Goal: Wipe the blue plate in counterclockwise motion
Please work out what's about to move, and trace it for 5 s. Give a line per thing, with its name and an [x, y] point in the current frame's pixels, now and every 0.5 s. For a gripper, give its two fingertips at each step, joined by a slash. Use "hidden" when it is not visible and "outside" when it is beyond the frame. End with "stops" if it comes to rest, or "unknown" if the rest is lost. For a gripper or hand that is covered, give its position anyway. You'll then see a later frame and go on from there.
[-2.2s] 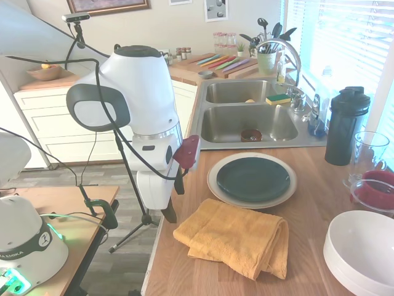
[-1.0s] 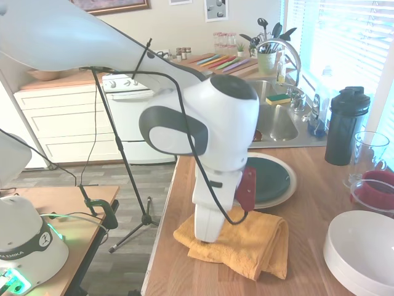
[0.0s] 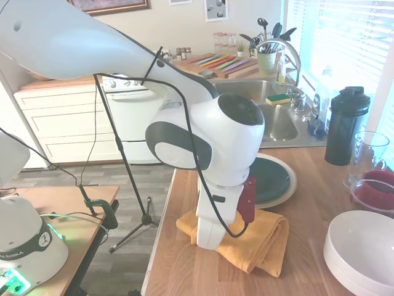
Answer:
orange towel: [236, 237] [236, 237] [236, 237] [236, 235] [235, 232] [237, 227] [237, 183] [239, 142] [242, 133] [241, 147] [246, 160]
gripper: [204, 242]/[210, 212] [203, 241]/[210, 211] [204, 242]/[212, 213] [206, 237]/[211, 216] [201, 227]/[203, 221] [205, 209]/[206, 208] [215, 166]/[215, 165] [221, 123]/[221, 123] [228, 118]/[228, 117] [229, 135]/[229, 135] [233, 155]/[233, 154]

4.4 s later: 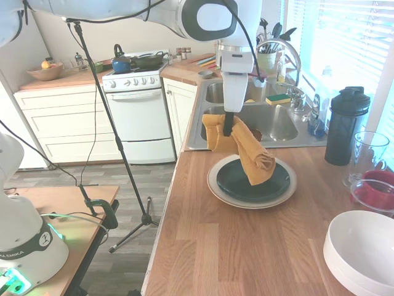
orange towel: [240, 144] [245, 157] [250, 170] [255, 172] [251, 168] [245, 172] [246, 177] [253, 173] [257, 163] [253, 166] [247, 172]
gripper: [228, 132]/[228, 131] [233, 152]/[233, 151] [231, 170]/[231, 170] [237, 173]/[237, 172] [233, 161]/[233, 160] [221, 171]/[221, 171] [225, 183]/[225, 183] [239, 178]/[239, 177] [240, 163]/[240, 162] [228, 157]/[228, 157] [221, 172]/[221, 172]

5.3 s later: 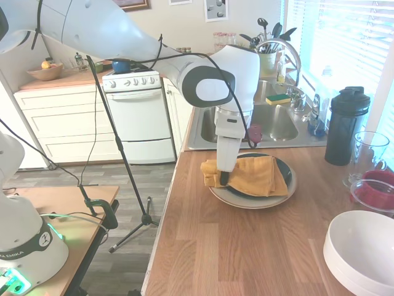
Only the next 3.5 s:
orange towel: [247, 176] [254, 178] [254, 189] [244, 210] [234, 232] [233, 231] [232, 232] [230, 236]
gripper: [226, 181]/[226, 181] [237, 175]/[237, 175] [237, 185]/[237, 185] [226, 211]/[226, 210] [202, 220]/[202, 220] [202, 219]/[202, 219] [201, 222]/[203, 216] [193, 228]/[201, 211]

